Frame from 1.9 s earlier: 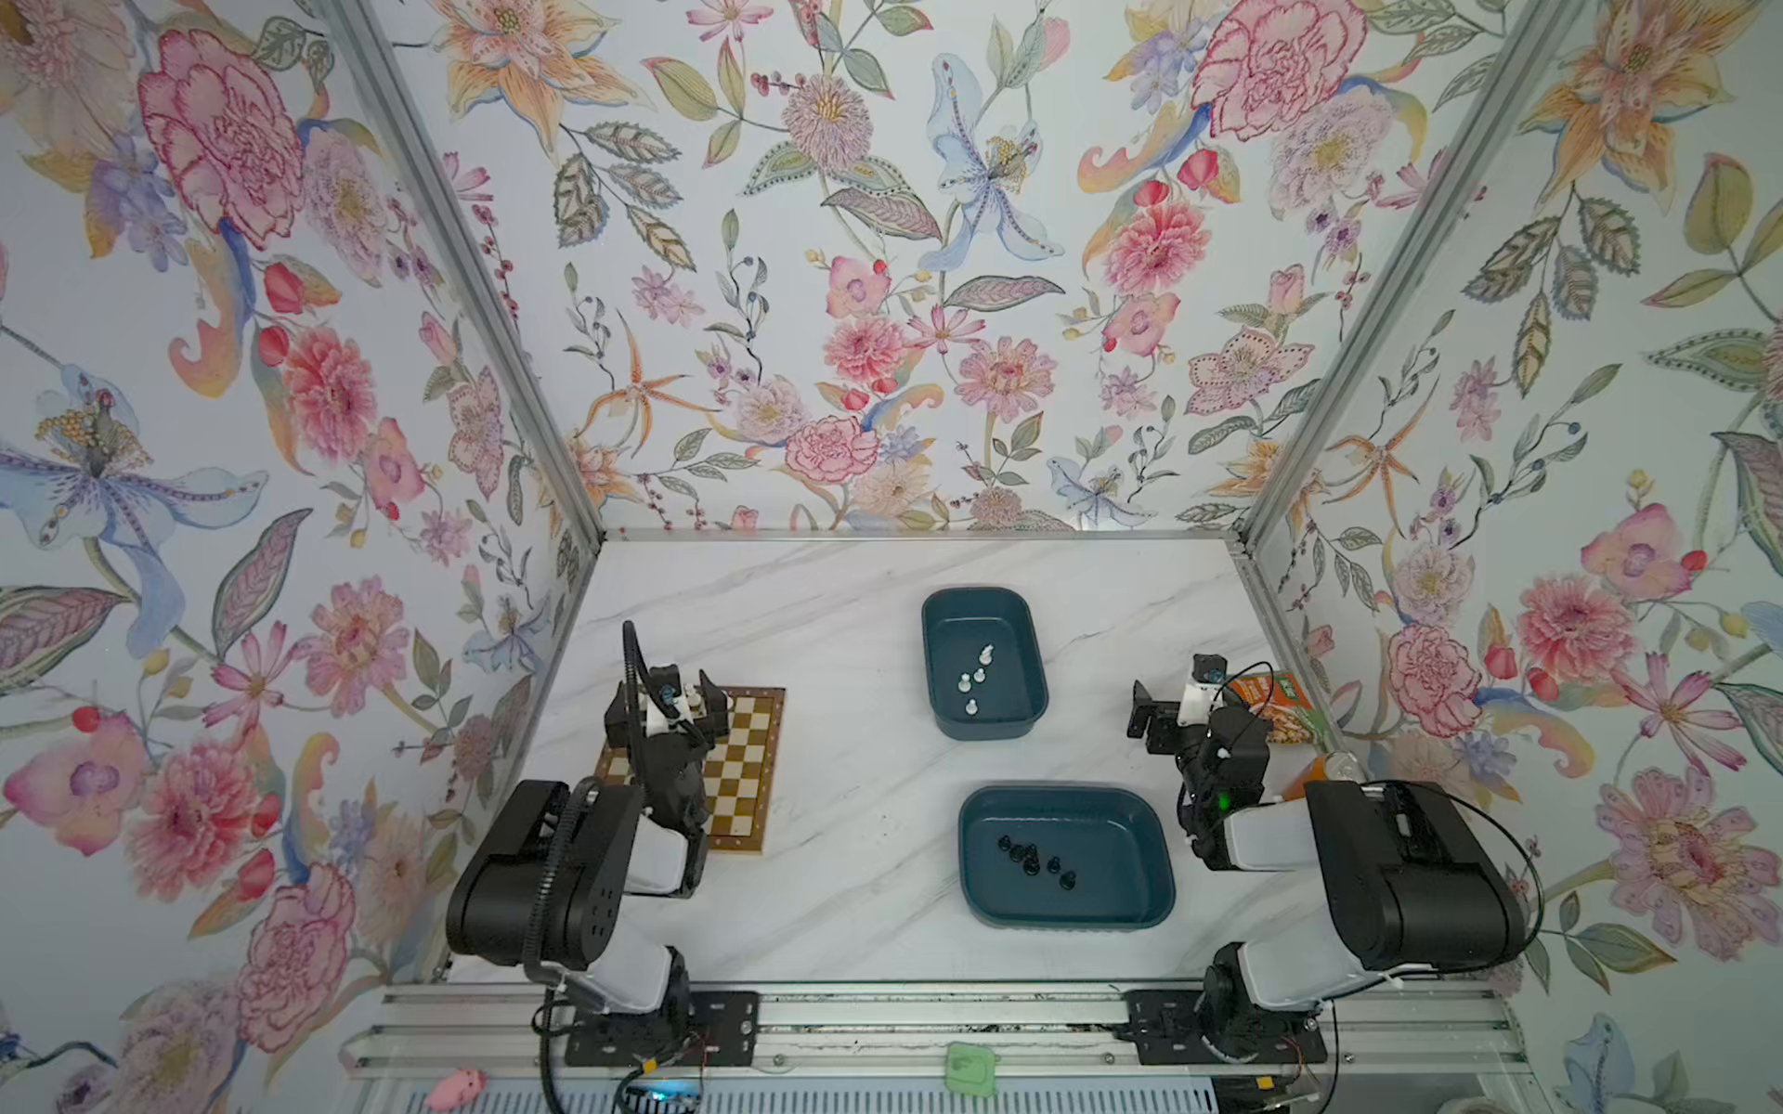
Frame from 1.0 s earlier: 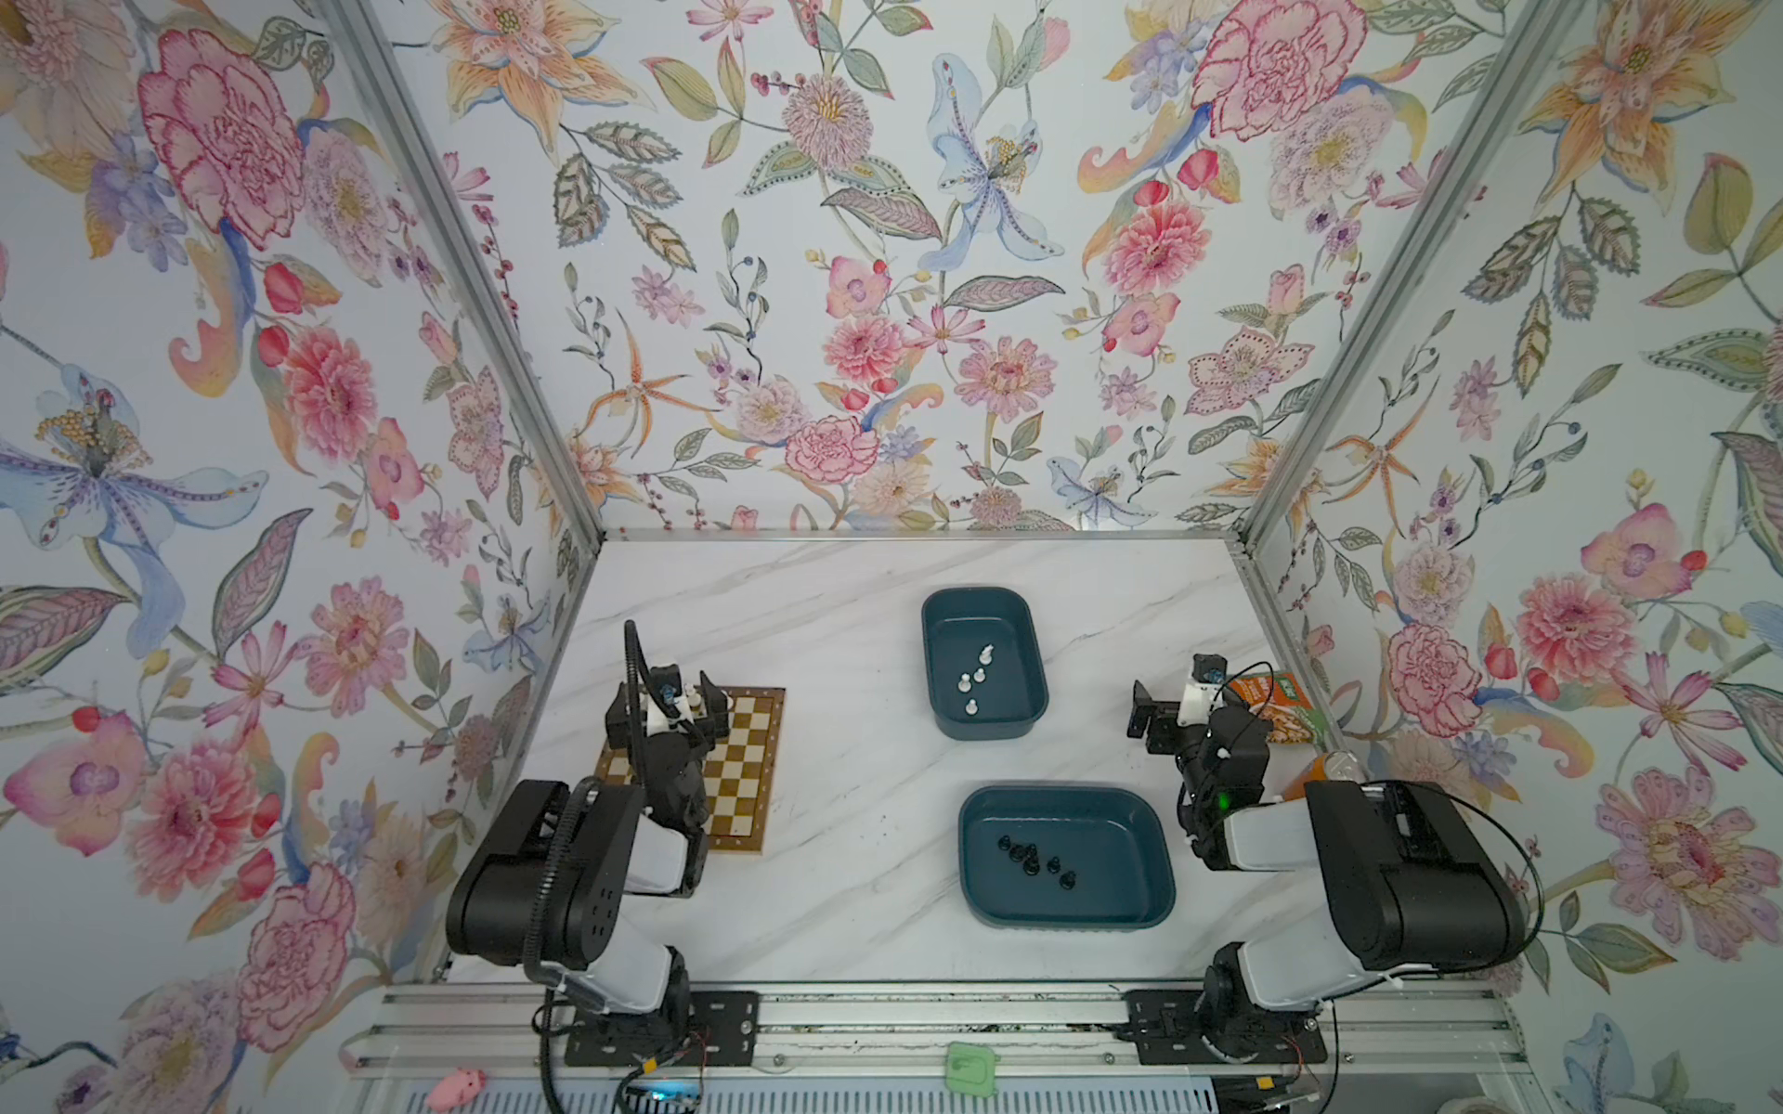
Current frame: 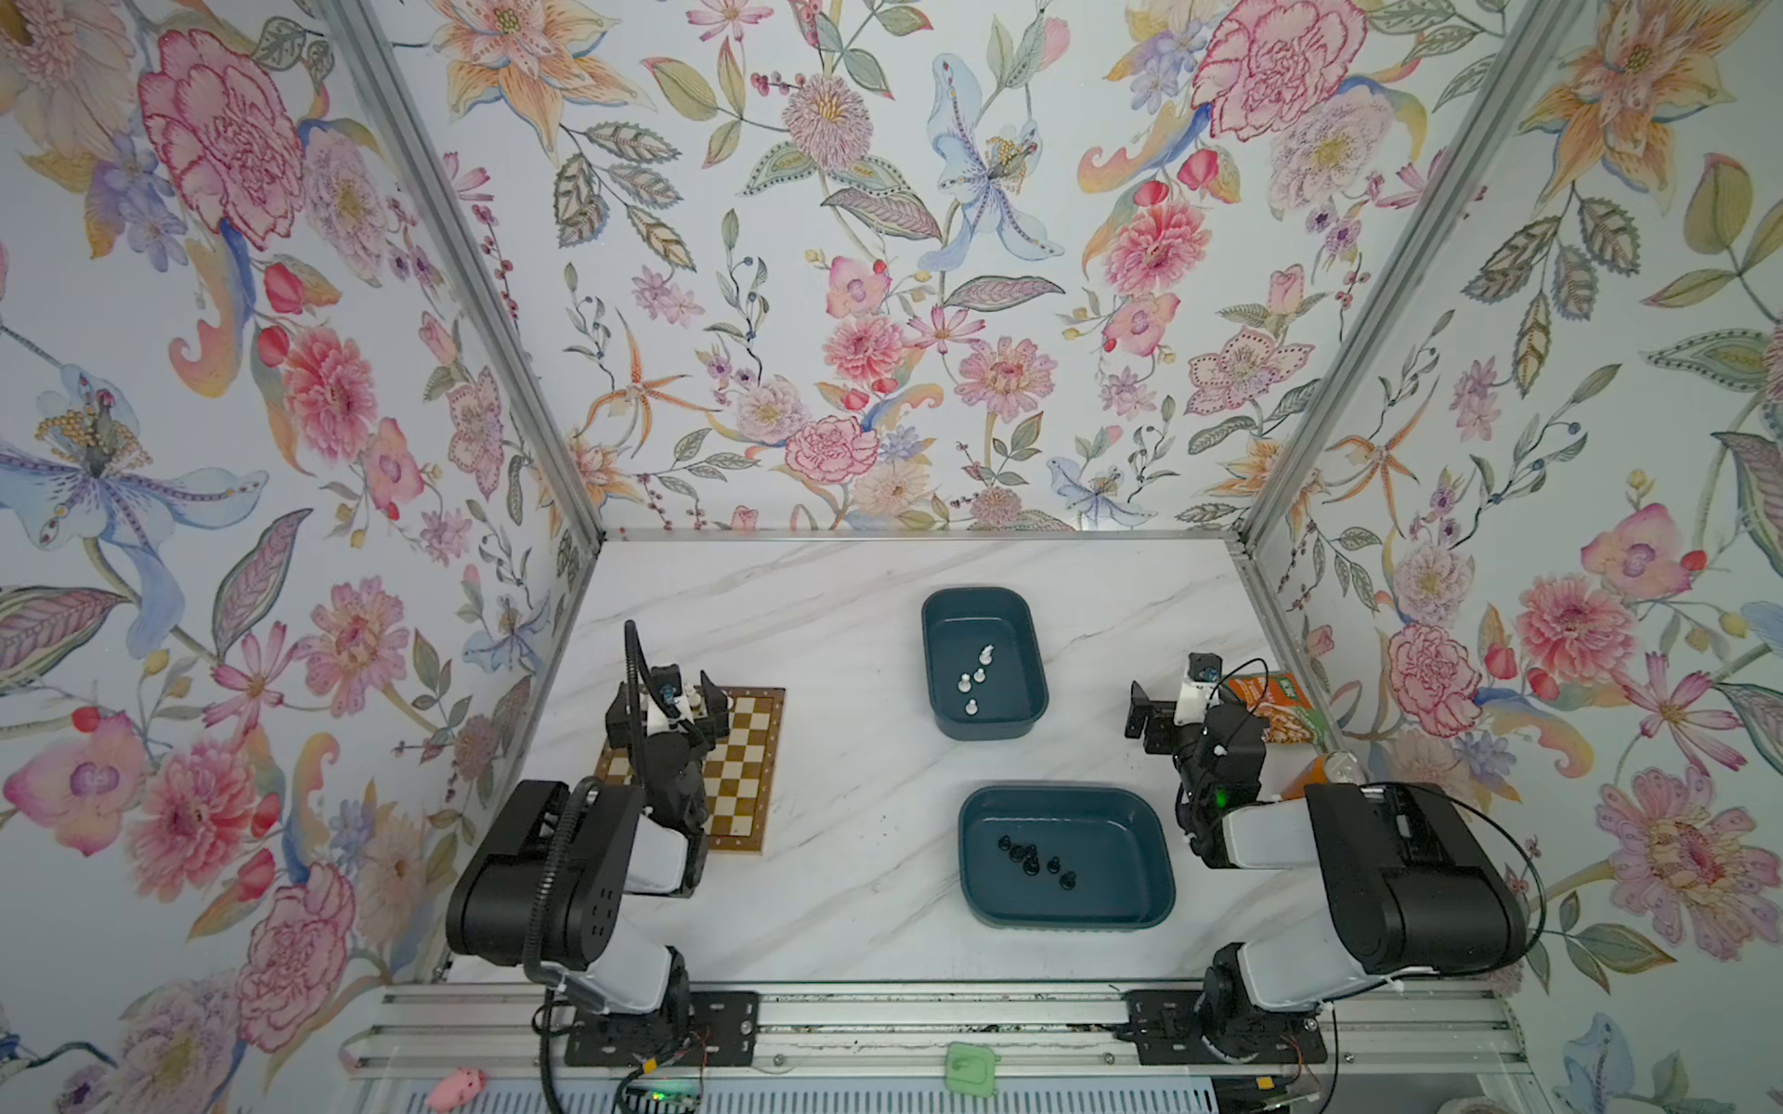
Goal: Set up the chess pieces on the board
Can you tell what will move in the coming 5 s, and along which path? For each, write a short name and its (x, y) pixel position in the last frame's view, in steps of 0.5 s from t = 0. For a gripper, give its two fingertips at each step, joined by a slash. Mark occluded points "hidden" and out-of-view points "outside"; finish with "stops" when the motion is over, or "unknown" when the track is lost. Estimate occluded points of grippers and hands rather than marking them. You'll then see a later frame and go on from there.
robot's left gripper: (628, 685)/(703, 675) (622, 609)/(701, 602) (544, 635)/(561, 626) (558, 713)/(569, 701) (563, 748)/(571, 738) (571, 761)/(579, 751) (577, 761)/(585, 752) (580, 755)/(587, 748) (588, 750)/(592, 745) (608, 751)/(610, 749) (634, 737)/(636, 735)
robot's right gripper: (1134, 685)/(1204, 687) (1134, 579)/(1212, 585) (1089, 626)/(1163, 626) (1058, 663)/(1128, 660) (1046, 687)/(1114, 683) (1025, 689)/(1093, 683) (1018, 685)/(1085, 679) (1015, 675)/(1082, 669) (1008, 679)/(1076, 671) (1005, 681)/(1073, 671) (1022, 689)/(1092, 679)

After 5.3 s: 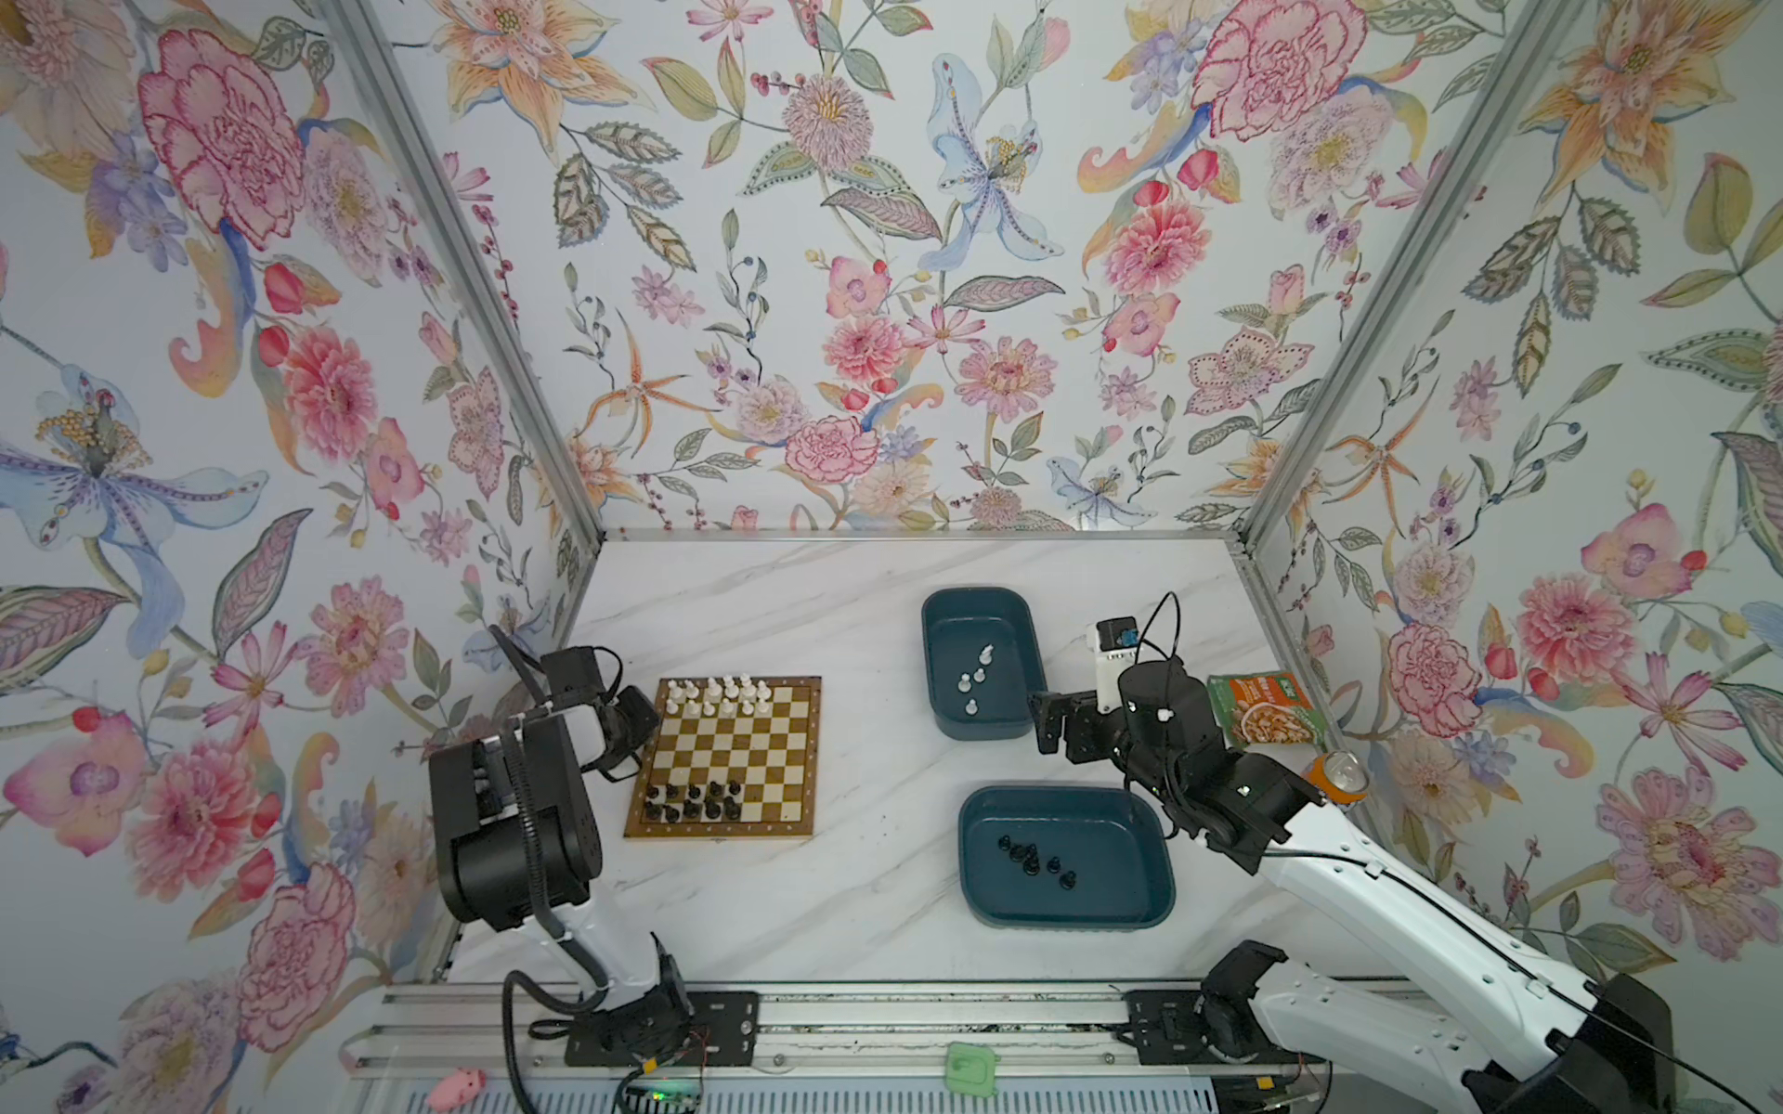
wooden chessboard with pieces: (727, 755) (738, 755) (772, 762) (810, 772) (824, 776) stops
robot's left gripper: (644, 724)/(646, 723) (659, 707)/(660, 706) (700, 713)/(701, 712) (729, 741)/(730, 740) (738, 759)/(739, 758) (738, 775)/(739, 774) (722, 766)/(732, 760) (726, 692)/(769, 685) (800, 654)/(857, 674) (826, 659)/(881, 689) (828, 660)/(883, 690)
robot's right gripper: (1030, 697)/(1101, 687) (1037, 710)/(1109, 700) (1032, 717)/(1106, 705) (1036, 719)/(1110, 706) (1055, 730)/(1132, 721) (1057, 752)/(1135, 742) (1063, 773)/(1132, 769) (1061, 810)/(1108, 810) (1073, 856)/(1100, 860) (1068, 879)/(1092, 884) (1065, 880)/(1085, 883)

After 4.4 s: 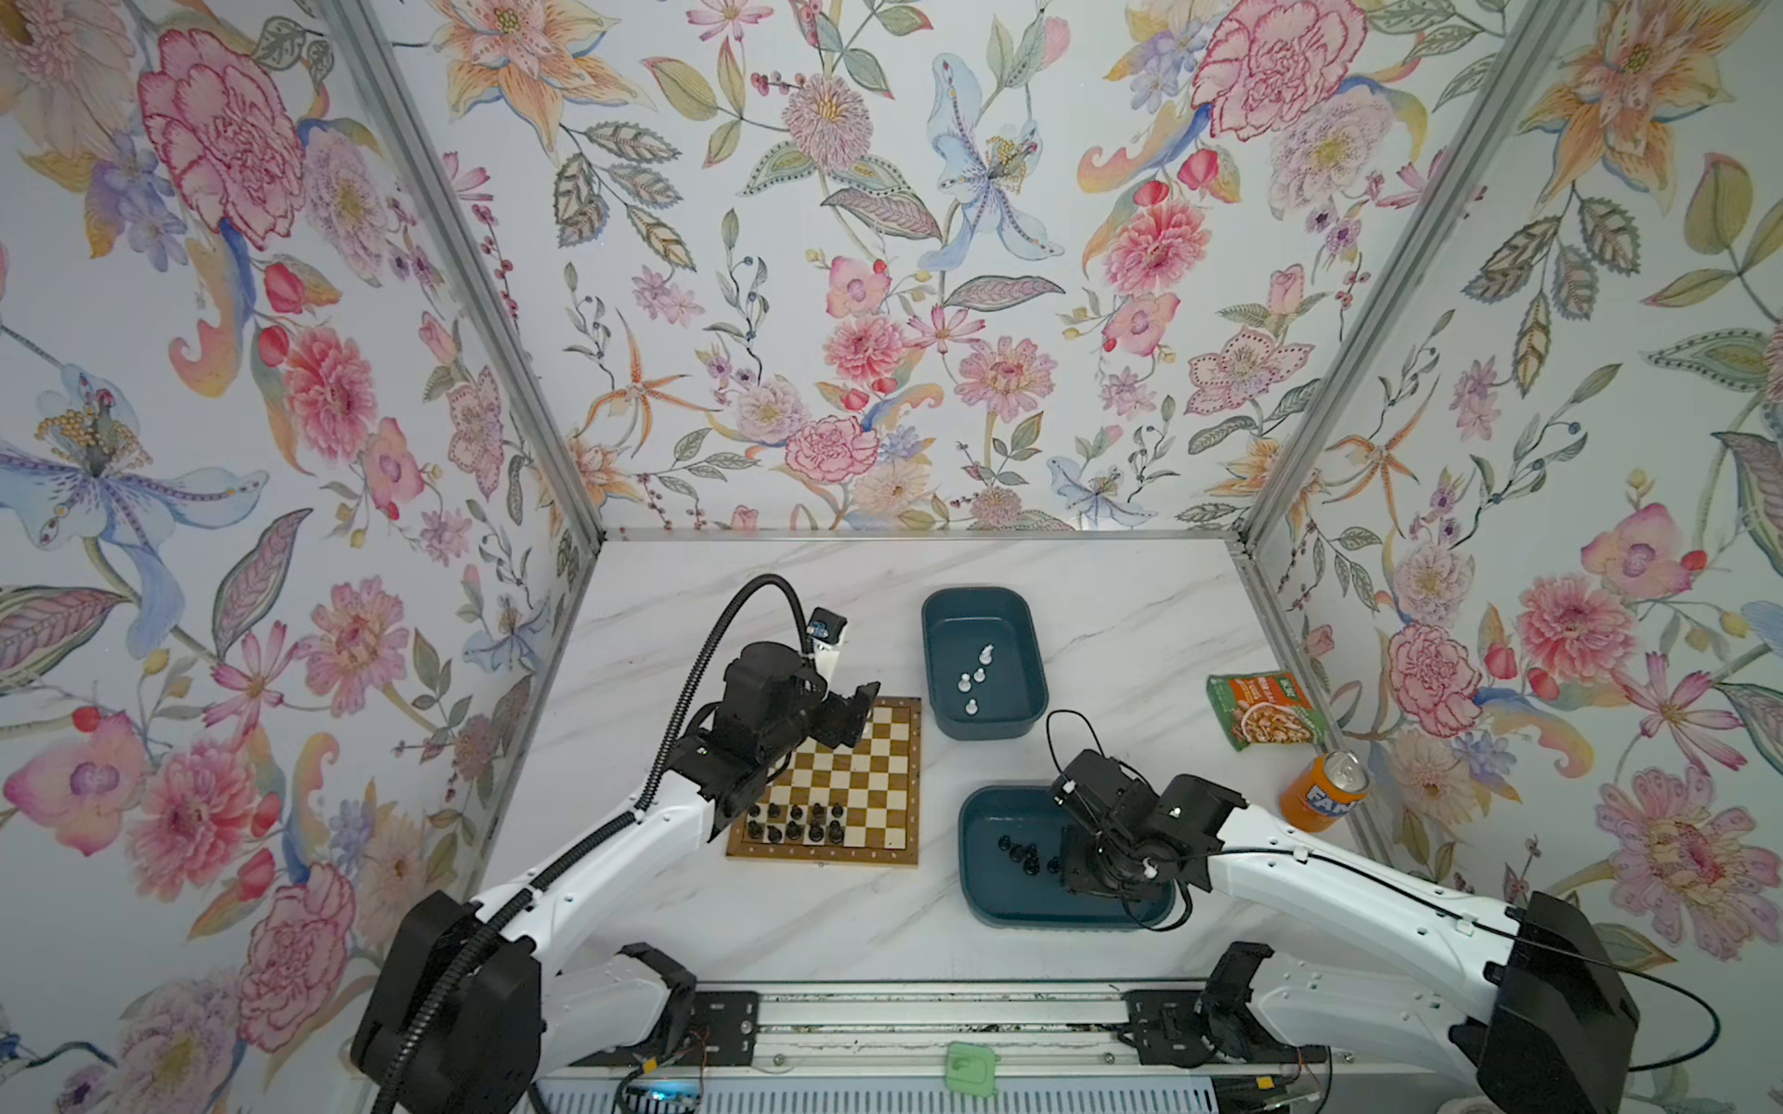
robot's left gripper: (824, 659)/(879, 688) (828, 660)/(883, 691) (828, 660)/(883, 691) (826, 659)/(880, 689) (825, 658)/(880, 688) (824, 658)/(880, 688) (821, 653)/(877, 683) (815, 652)/(873, 682) (804, 657)/(863, 686) (785, 687)/(845, 716) (775, 712)/(833, 737)
robot's right gripper: (1068, 877)/(1092, 881) (1065, 881)/(1085, 884) (1064, 878)/(1080, 880) (1062, 874)/(1076, 876) (1061, 872)/(1073, 873) (1060, 872)/(1073, 874) (1060, 873)/(1075, 875) (1060, 873)/(1069, 874) (1066, 855)/(1074, 856) (1028, 791)/(1036, 791) (968, 787)/(976, 786)

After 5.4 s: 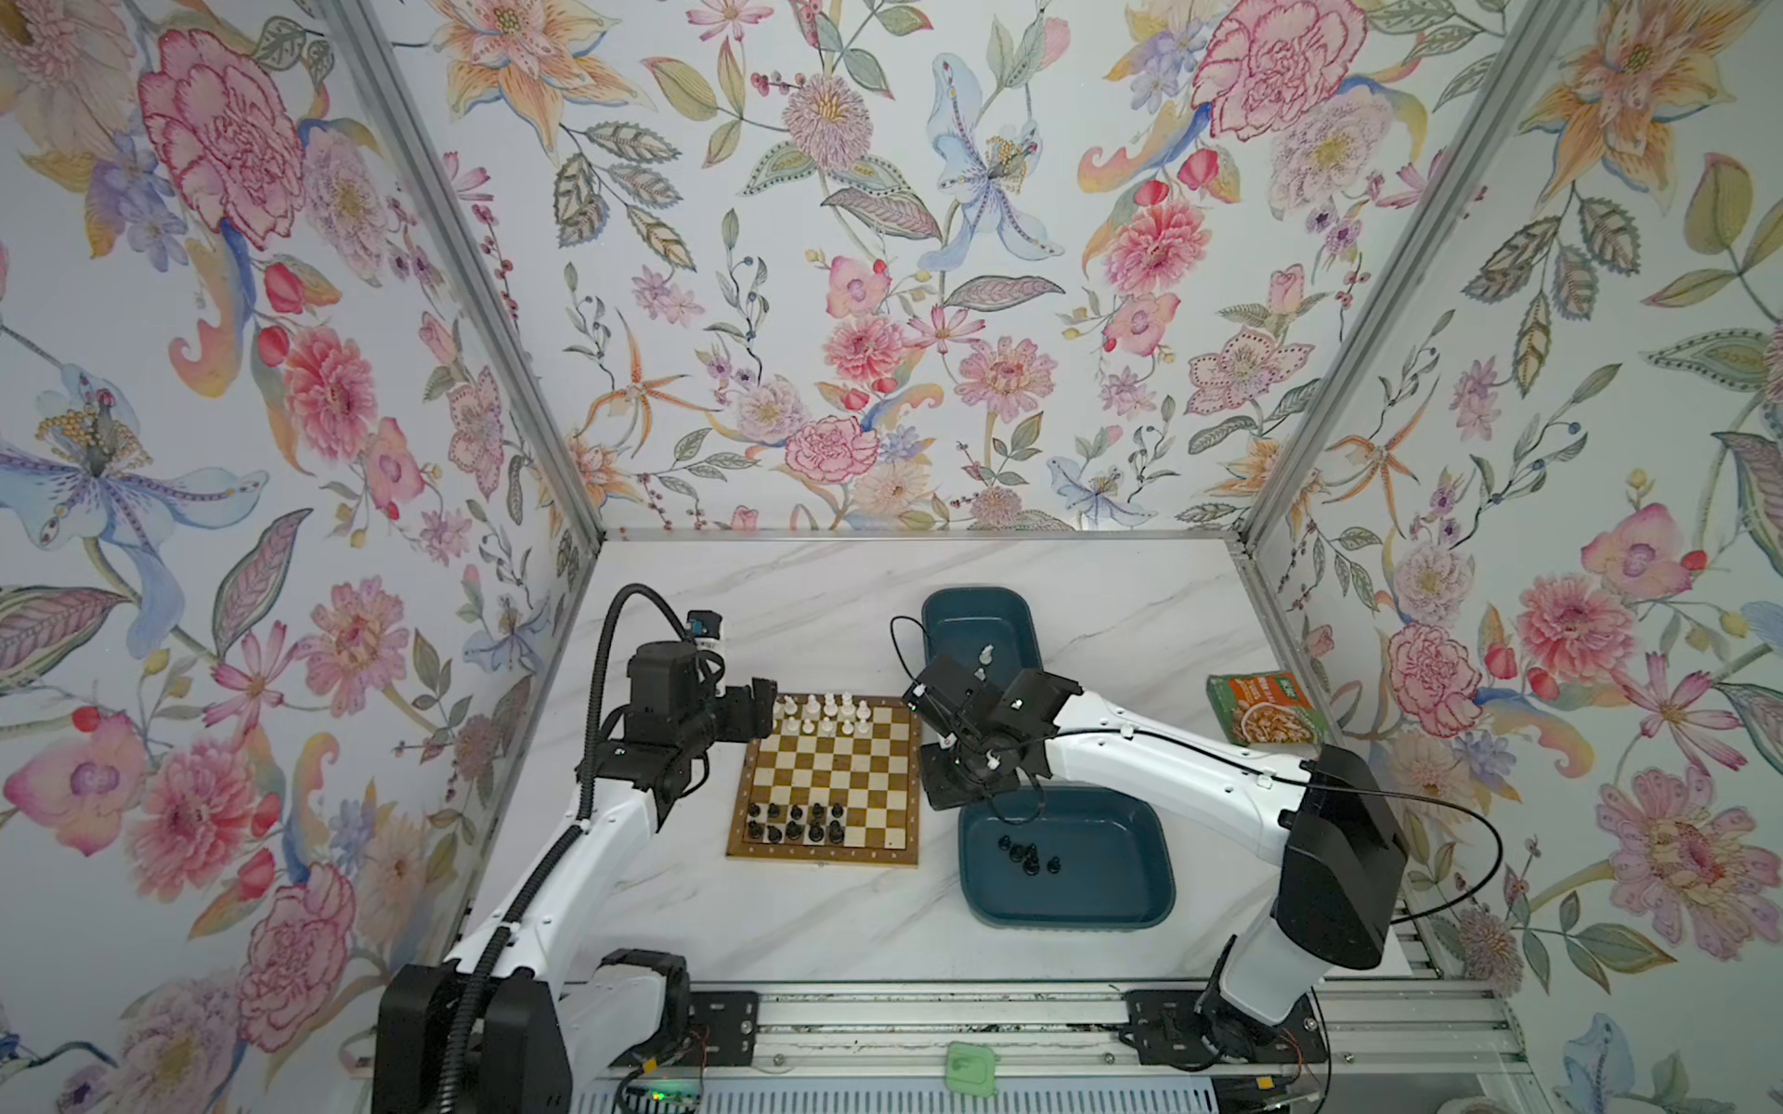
robot's left gripper: (717, 685)/(777, 687) (708, 693)/(768, 691) (707, 694)/(766, 690) (704, 692)/(763, 688) (703, 694)/(761, 690) (700, 694)/(759, 689) (698, 691)/(757, 687) (830, 652)/(885, 663) (915, 656)/(969, 676) stops
robot's right gripper: (938, 791)/(946, 790) (905, 824)/(912, 822) (891, 829)/(898, 826) (890, 831)/(898, 828) (889, 832)/(899, 828) (882, 833)/(907, 823) (886, 790)/(916, 780) (1048, 813)/(1068, 812) (1069, 847)/(1087, 848) (1056, 855)/(1076, 855) (1054, 861)/(1070, 861)

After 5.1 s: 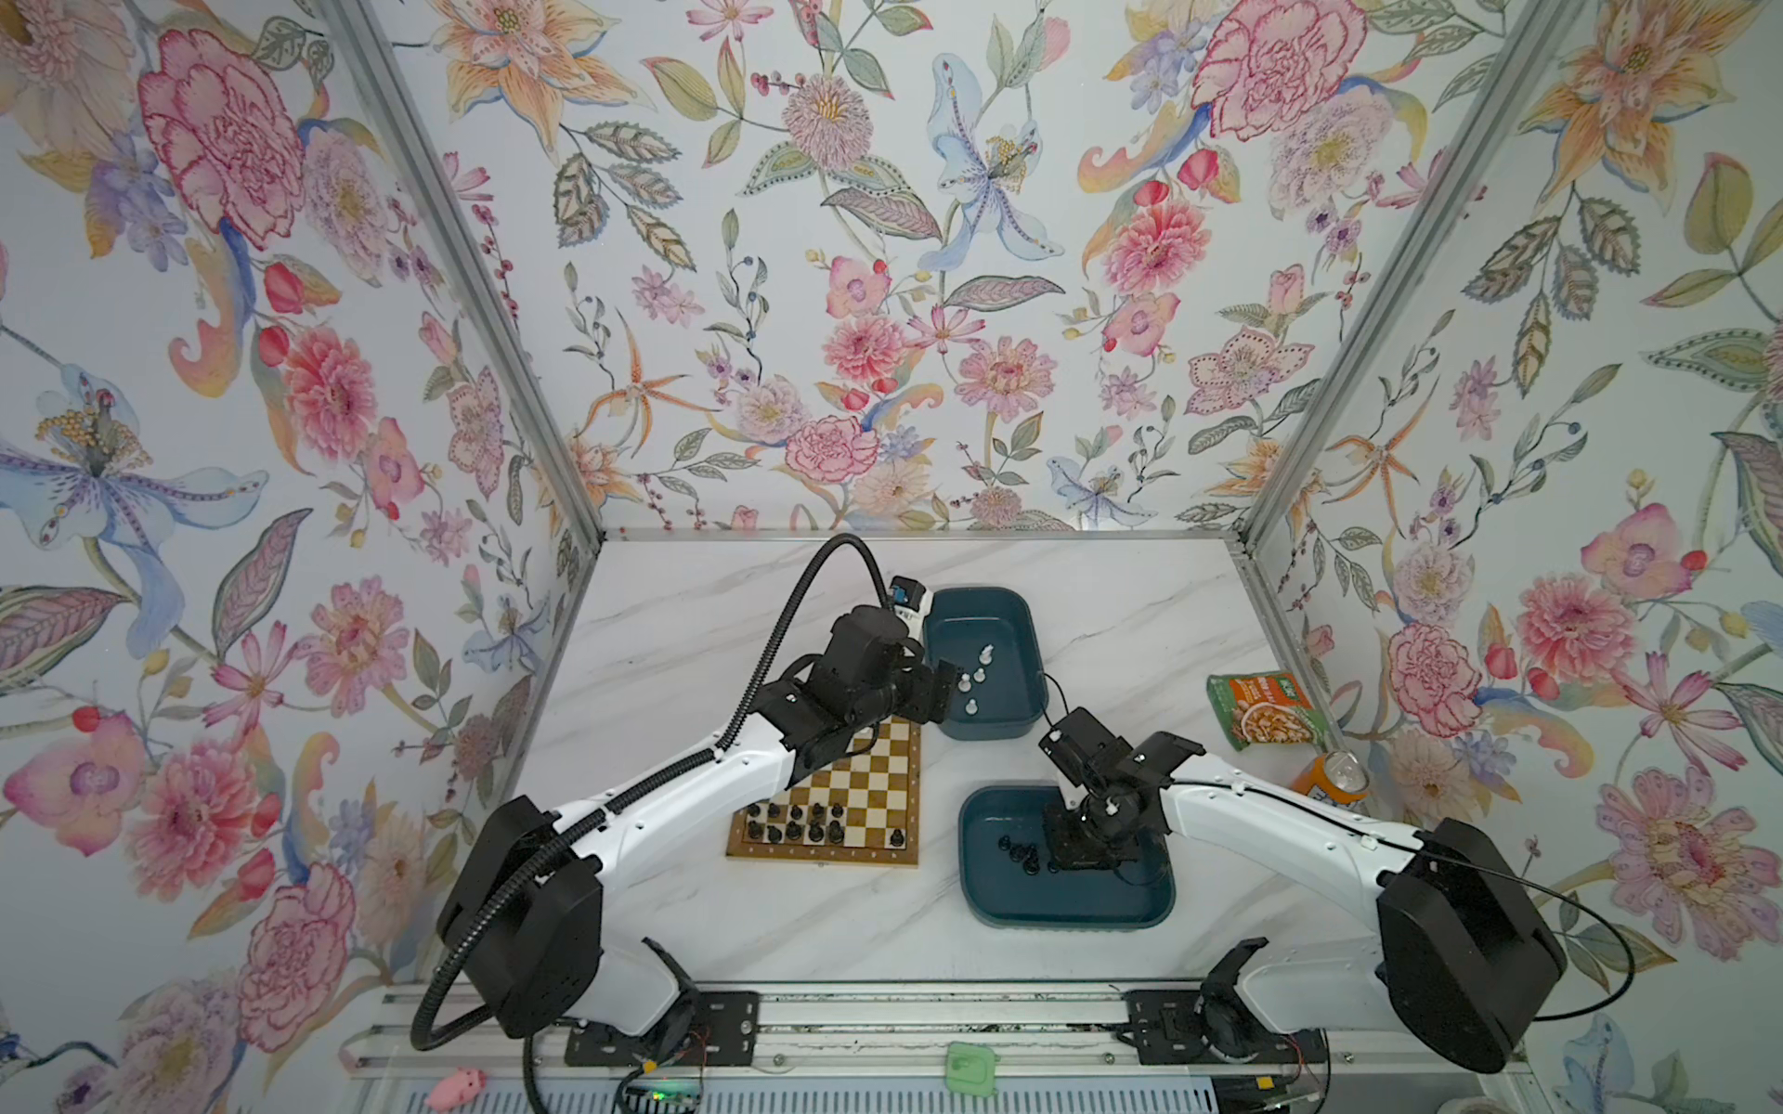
black chess pawn: (1053, 866) (1053, 866) hidden hidden hidden hidden hidden hidden (897, 819) stops
robot's left gripper: (905, 653)/(961, 671) (904, 653)/(960, 670) (894, 655)/(950, 672) (779, 658)/(839, 662) (718, 702)/(780, 695) (701, 711)/(761, 700) stops
robot's right gripper: (1053, 861)/(1069, 861) (1054, 863)/(1063, 863) (1051, 842)/(1056, 842) (1020, 772)/(1025, 771) (947, 782)/(951, 781) (910, 802)/(914, 801) (901, 814)/(904, 813) (896, 811)/(900, 809) (895, 816)/(901, 813) (887, 823)/(906, 813) (880, 788)/(906, 775)

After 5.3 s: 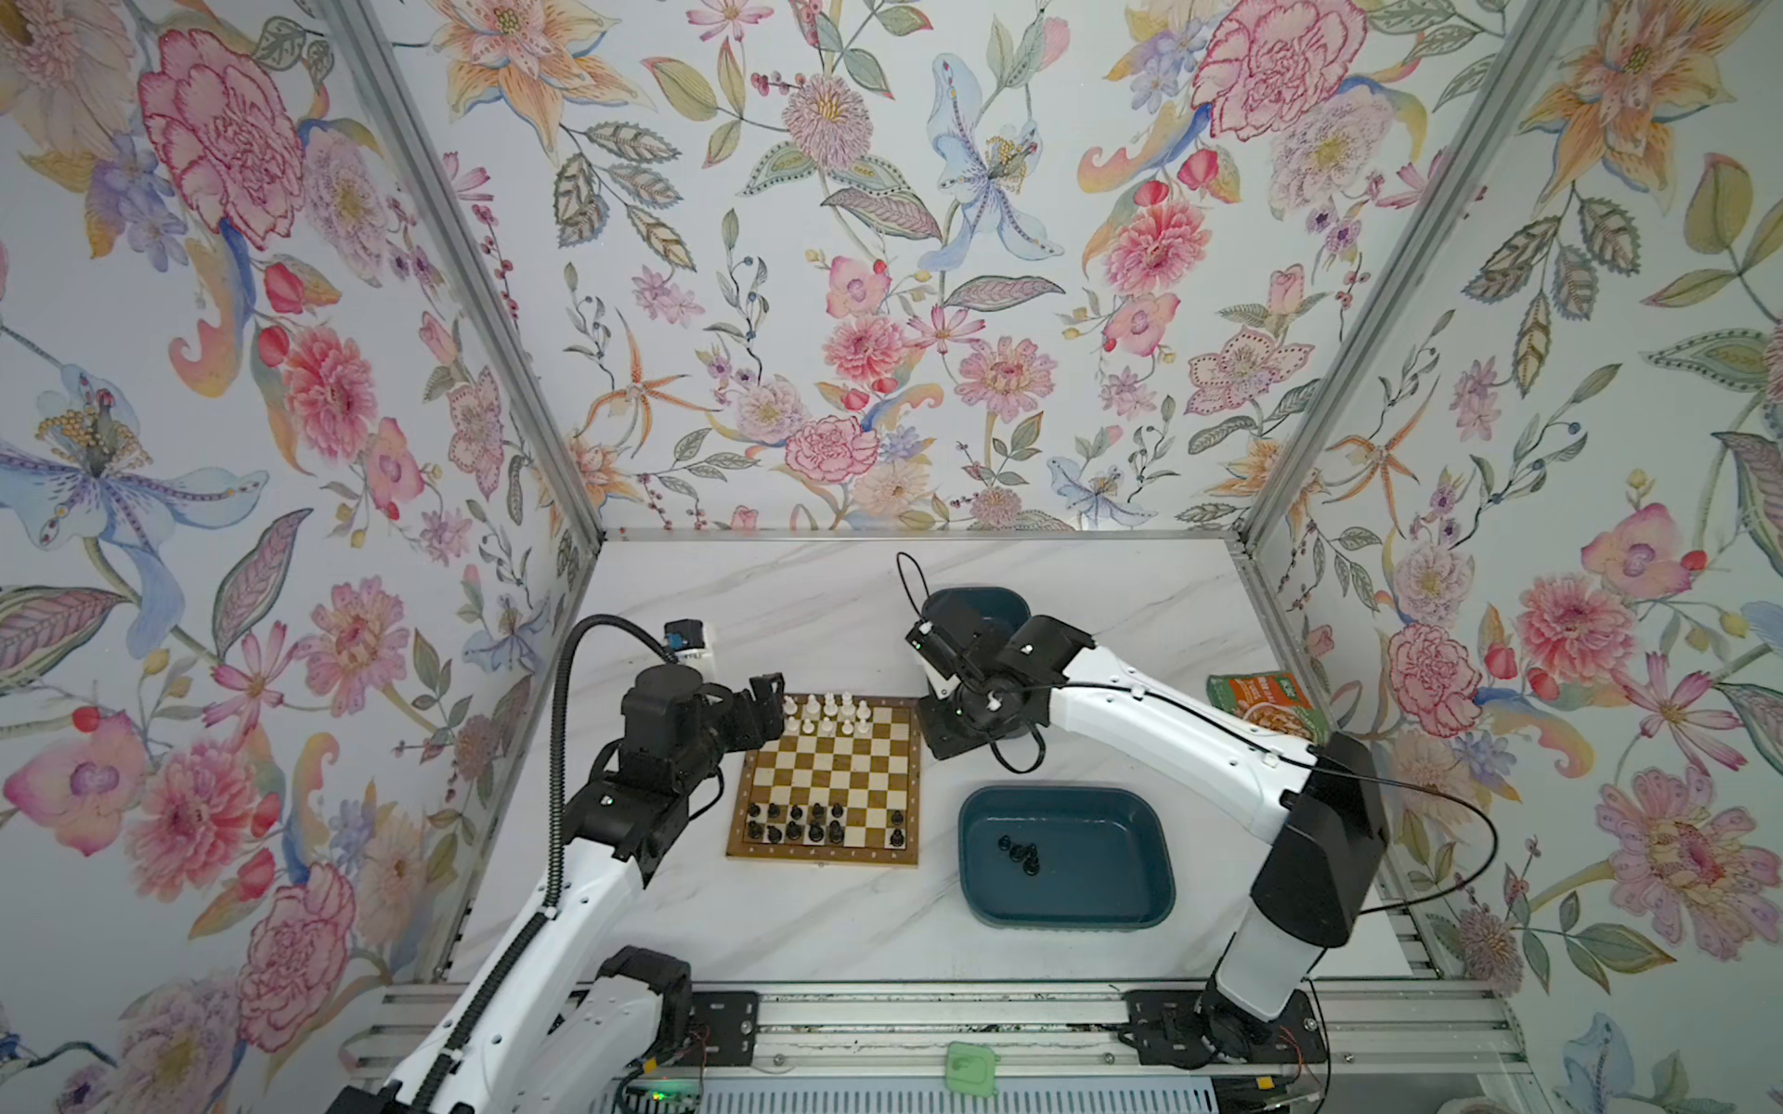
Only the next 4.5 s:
robot's left gripper: (726, 688)/(784, 679) (868, 705)/(923, 712) (857, 704)/(912, 706) (839, 709)/(896, 709) (826, 704)/(882, 702) (825, 705)/(880, 702) (822, 703)/(877, 700) (820, 703)/(876, 700) (812, 701)/(868, 698) (757, 702)/(814, 693)
robot's right gripper: (928, 742)/(954, 733) (1037, 818)/(1060, 813) (1015, 826)/(1035, 822) (1003, 839)/(1019, 834) (1001, 841)/(1012, 837) (997, 841)/(1006, 838) (996, 839)/(1005, 836) (994, 844)/(1004, 841) (994, 838)/(999, 836) (976, 792)/(981, 790)

